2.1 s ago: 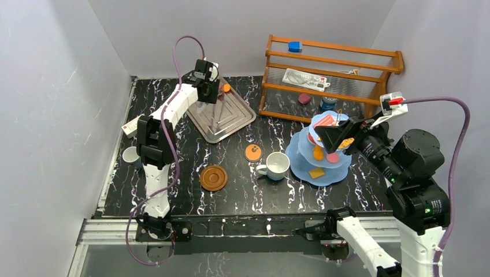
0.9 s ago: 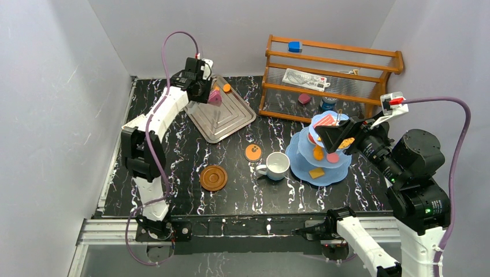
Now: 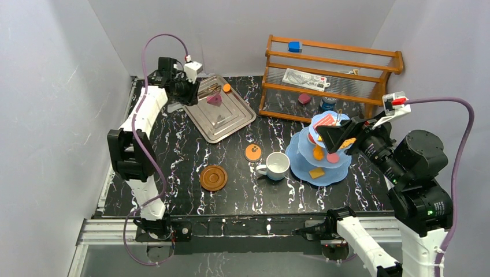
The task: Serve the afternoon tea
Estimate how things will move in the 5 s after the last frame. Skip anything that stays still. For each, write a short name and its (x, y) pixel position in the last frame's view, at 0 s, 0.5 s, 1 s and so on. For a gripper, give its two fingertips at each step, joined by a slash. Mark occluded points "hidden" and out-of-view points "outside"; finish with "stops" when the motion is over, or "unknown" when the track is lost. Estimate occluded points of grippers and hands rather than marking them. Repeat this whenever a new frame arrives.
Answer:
metal serving tongs: (195, 97) (189, 93) (191, 95) (192, 97) (193, 96) (193, 97) (193, 98) (193, 101) (191, 100) (189, 102) (187, 105)
robot's left gripper: (193, 100)/(197, 102) (188, 98)/(191, 100) (190, 98)/(193, 102) (191, 99)/(194, 102) (191, 97)/(195, 101) (191, 95)/(195, 99) (191, 98)/(195, 102) (192, 101)/(196, 104) (190, 103)/(194, 106) (187, 104)/(191, 108) (181, 105)/(185, 111)
robot's right gripper: (316, 124)/(340, 119) (317, 118)/(341, 114) (314, 114)/(338, 111) (315, 113)/(339, 110) (315, 113)/(339, 109) (315, 113)/(339, 109) (315, 112)/(339, 109) (315, 112)/(339, 109) (318, 114)/(342, 110) (319, 113)/(344, 108) (312, 108)/(336, 104)

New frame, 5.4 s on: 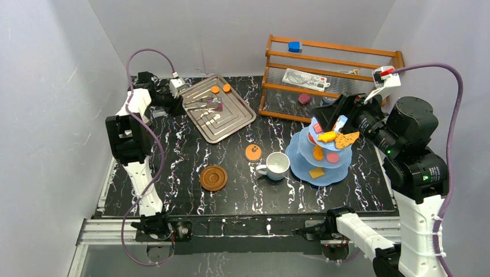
metal serving tongs: (185, 107) (187, 107) (191, 107) (210, 110) (234, 123) (262, 150) (283, 171) (288, 173) (293, 171) (297, 174) (301, 172)
purple cake slice: (217, 105) (218, 106) (220, 108) (240, 104) (268, 119) (296, 152) (311, 175) (313, 173) (317, 171) (325, 170) (330, 169)
robot's left gripper: (184, 107)/(187, 113) (186, 107)/(189, 112) (190, 108)/(193, 112) (205, 110)/(208, 114) (231, 126)/(233, 131) (252, 147)/(254, 153) (274, 174)/(275, 181) (279, 169)/(281, 176) (284, 170)/(287, 176) (291, 172)/(294, 178) (298, 172)/(302, 177)
robot's right gripper: (311, 107)/(335, 104) (312, 106)/(335, 104) (316, 110)/(339, 106) (317, 116)/(341, 112) (318, 119)/(342, 114) (318, 118)/(342, 114) (320, 114)/(345, 110) stops

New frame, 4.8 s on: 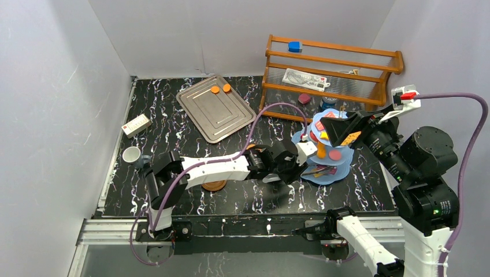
metal serving tongs: (300, 173) (303, 172) (305, 171) (306, 170) (307, 170) (306, 172) (302, 173) (297, 174) (288, 173) (279, 171) (251, 149)
robot's left gripper: (295, 172)/(298, 177) (300, 170)/(303, 176) (303, 169)/(307, 175) (306, 168)/(309, 173) (304, 168)/(309, 175) (304, 170)/(309, 177) (302, 169)/(306, 176) (295, 174)/(299, 181) (285, 181)/(289, 187) (274, 176)/(278, 183) (254, 149)/(259, 154)

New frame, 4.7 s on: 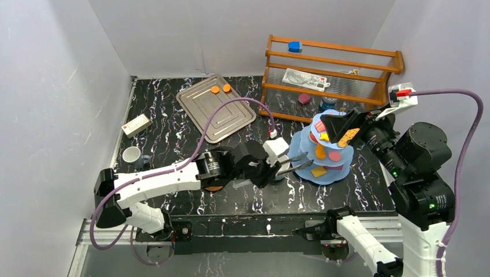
metal serving tongs: (276, 171) (239, 139) (207, 111) (200, 102) (201, 100) (201, 101) (203, 102) (202, 103) (202, 103) (205, 103) (228, 112)
round orange cookie: (215, 90) hidden hidden (215, 90) (215, 90) (215, 90) (215, 89) (214, 89) (213, 92) (219, 89) (247, 98)
robot's left gripper: (269, 170)/(274, 176) (238, 133)/(244, 137) (204, 110)/(210, 112) (198, 104)/(206, 106) (199, 101)/(206, 102) (200, 101)/(207, 103) (200, 102)/(208, 104) (201, 103)/(207, 105) (200, 104)/(206, 105) (201, 103)/(207, 104) (224, 109)/(230, 112)
robot's right gripper: (321, 113)/(347, 109) (322, 117)/(347, 112) (322, 124)/(346, 118) (322, 125)/(346, 120) (322, 123)/(347, 118) (323, 122)/(348, 118) (325, 121)/(351, 117) (326, 121)/(352, 117) (326, 121)/(352, 117) stops

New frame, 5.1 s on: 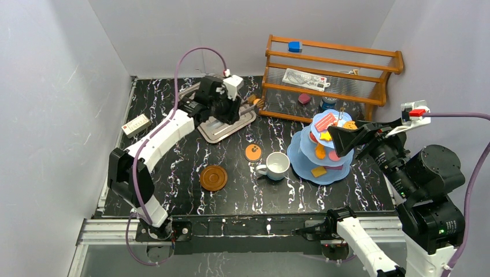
metal serving tongs: (236, 115) (256, 135) (262, 140) (269, 145) (275, 150) (281, 155) (285, 158) (286, 159) (286, 157) (280, 152) (272, 146)
round orange cookie: (256, 102) (281, 127) (288, 134) (294, 142) (301, 149) hidden (311, 164) stops
robot's left gripper: (232, 114)/(238, 118) (252, 134)/(257, 139) (256, 143)/(260, 148) (263, 148)/(267, 152) (271, 151)/(274, 156) (278, 157)/(281, 162) (282, 160)/(285, 165) (283, 159)/(286, 165) (282, 156)/(286, 162) (281, 156)/(284, 162) (274, 153)/(277, 158)

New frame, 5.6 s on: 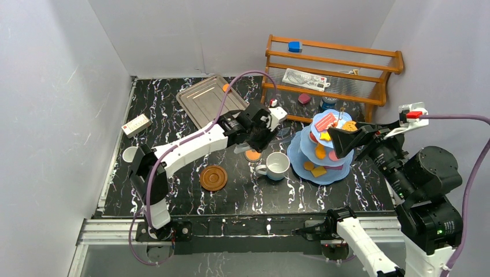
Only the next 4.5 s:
metal serving tongs: (263, 140) (231, 127) (209, 112) (208, 104) (212, 103) (214, 104) (214, 106) (213, 106) (209, 99) (212, 106)
robot's left gripper: (260, 141)/(265, 146) (226, 132)/(233, 135) (207, 114)/(213, 115) (207, 104)/(214, 106) (209, 106)/(215, 107) (209, 100)/(216, 102) (210, 101)/(215, 103) (209, 106)/(215, 107) (207, 100)/(212, 101) (209, 109)/(215, 110)
robot's right gripper: (329, 126)/(355, 121) (322, 134)/(346, 130) (321, 134)/(346, 131) (320, 130)/(344, 127) (320, 129)/(344, 126) (320, 129)/(345, 125) stops

